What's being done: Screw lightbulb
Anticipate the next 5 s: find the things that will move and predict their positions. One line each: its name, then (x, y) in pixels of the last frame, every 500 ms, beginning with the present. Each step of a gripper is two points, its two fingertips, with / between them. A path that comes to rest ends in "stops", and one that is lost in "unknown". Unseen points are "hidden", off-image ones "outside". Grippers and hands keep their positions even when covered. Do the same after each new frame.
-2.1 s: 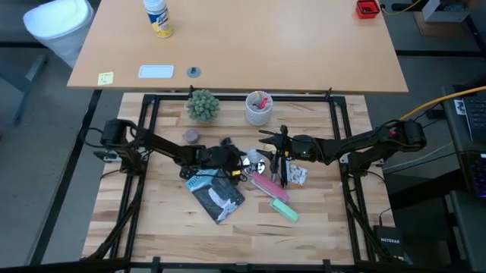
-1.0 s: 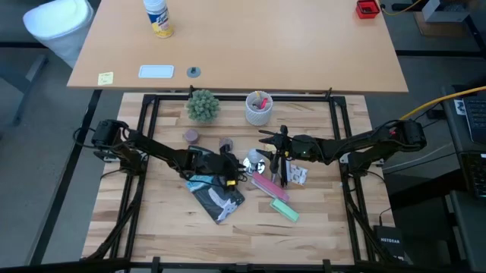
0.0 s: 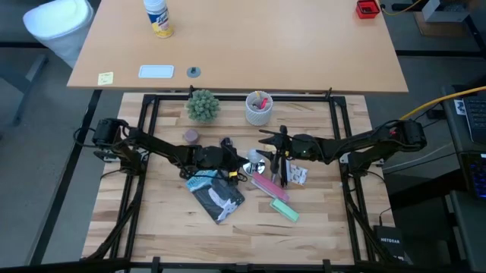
robot's left gripper: (249, 159)/(249, 159) (247, 153)/(247, 153) (246, 151)/(246, 151) (246, 148)/(246, 148) (244, 159)/(244, 159) (251, 173)/(251, 173) (252, 168)/(252, 168) (252, 164)/(252, 164) (250, 160)/(250, 160) (247, 156)/(247, 156) (246, 154)/(246, 154)
robot's right gripper: (257, 154)/(259, 145) (257, 159)/(258, 150) (257, 160)/(258, 151) (256, 155)/(259, 147) (256, 155)/(259, 146) (256, 152)/(259, 144) (256, 158)/(258, 149) (256, 158)/(258, 150) (257, 160)/(258, 152) (259, 167)/(259, 158) (260, 166)/(260, 158)

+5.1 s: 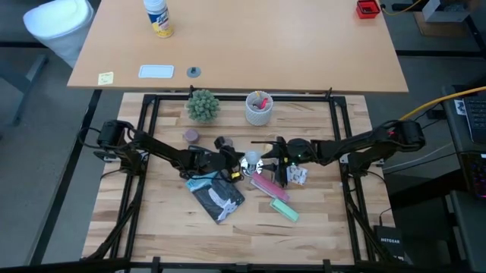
robot's left gripper: (245, 154)/(245, 154) (238, 151)/(238, 151) (241, 165)/(241, 165) (247, 167)/(247, 167) (247, 163)/(247, 163) (247, 159)/(247, 159) (246, 155)/(246, 155) (245, 149)/(245, 149) (247, 165)/(247, 165) (249, 164)/(249, 164) (246, 161)/(246, 161)
robot's right gripper: (260, 166)/(261, 158) (269, 153)/(270, 150) (270, 142)/(271, 140) (262, 148)/(262, 146) (261, 153)/(261, 150) (260, 157)/(260, 155) (260, 161)/(260, 159) (261, 160)/(261, 157) (261, 148)/(261, 146) (259, 151)/(259, 148) (259, 157)/(259, 155)

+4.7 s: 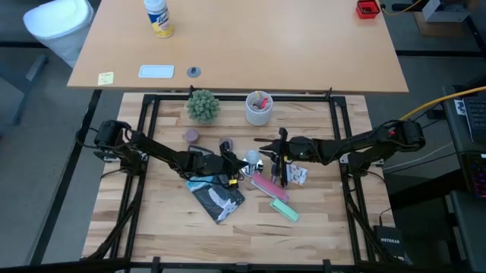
robot's left gripper: (249, 163)/(249, 163) (245, 158)/(245, 158) (239, 154)/(239, 154) (241, 162)/(241, 162) (245, 164)/(245, 164) (246, 165)/(246, 165) (246, 161)/(246, 161) (244, 158)/(244, 158) (242, 152)/(242, 152) (244, 156)/(244, 157) (249, 166)/(249, 166)
robot's right gripper: (259, 152)/(260, 150) (259, 161)/(259, 158) (260, 161)/(260, 159) (263, 147)/(263, 147) (263, 149)/(263, 147) (259, 151)/(259, 149) (258, 154)/(259, 152) (259, 161)/(259, 159) (258, 164)/(258, 162) (262, 147)/(262, 145) (258, 153)/(259, 151)

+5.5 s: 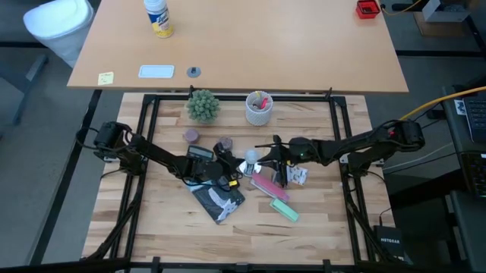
robot's right gripper: (258, 164)/(258, 162) (258, 161)/(258, 160) (261, 144)/(261, 143) (258, 153)/(259, 152) (258, 161)/(258, 161) (258, 162)/(258, 161) (260, 147)/(260, 147) (257, 151)/(258, 151) (257, 158)/(257, 158) (256, 161)/(256, 160) (260, 145)/(260, 144)

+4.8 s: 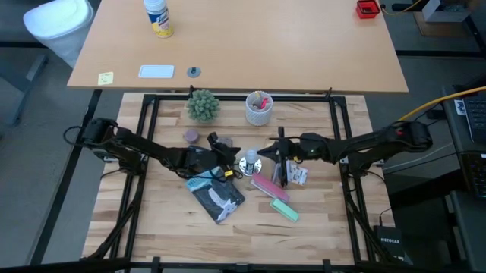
robot's left gripper: (241, 149)/(241, 149) (244, 167)/(245, 167) (248, 166)/(248, 166) (243, 158)/(243, 158) (239, 153)/(239, 153) (240, 160)/(240, 160) (246, 165)/(246, 165) (242, 160)/(242, 160) (241, 155)/(241, 156) (239, 149)/(239, 149) (239, 156)/(239, 156)
robot's right gripper: (258, 153)/(258, 152) (260, 145)/(260, 144) (258, 149)/(259, 149) (258, 158)/(258, 157) (256, 160)/(256, 159) (261, 141)/(261, 140) (257, 148)/(257, 148) (256, 157)/(256, 156) (256, 162)/(256, 162) (255, 161)/(255, 160) (259, 147)/(259, 146)

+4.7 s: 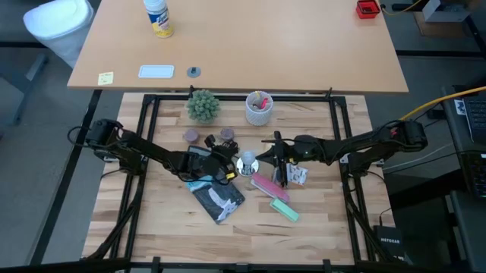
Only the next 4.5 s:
robot's left gripper: (238, 148)/(238, 148) (242, 163)/(242, 163) (244, 164)/(244, 164) (242, 158)/(242, 158) (239, 152)/(239, 152) (241, 163)/(241, 163) (243, 160)/(243, 160) (241, 155)/(241, 155) (241, 158)/(241, 158) (237, 150)/(237, 150)
robot's right gripper: (256, 159)/(256, 158) (259, 143)/(259, 142) (256, 153)/(256, 152) (256, 160)/(256, 159) (255, 161)/(255, 160) (256, 146)/(257, 145) (254, 153)/(255, 152) (254, 161)/(254, 161) (255, 160)/(255, 160) (265, 151)/(265, 150)

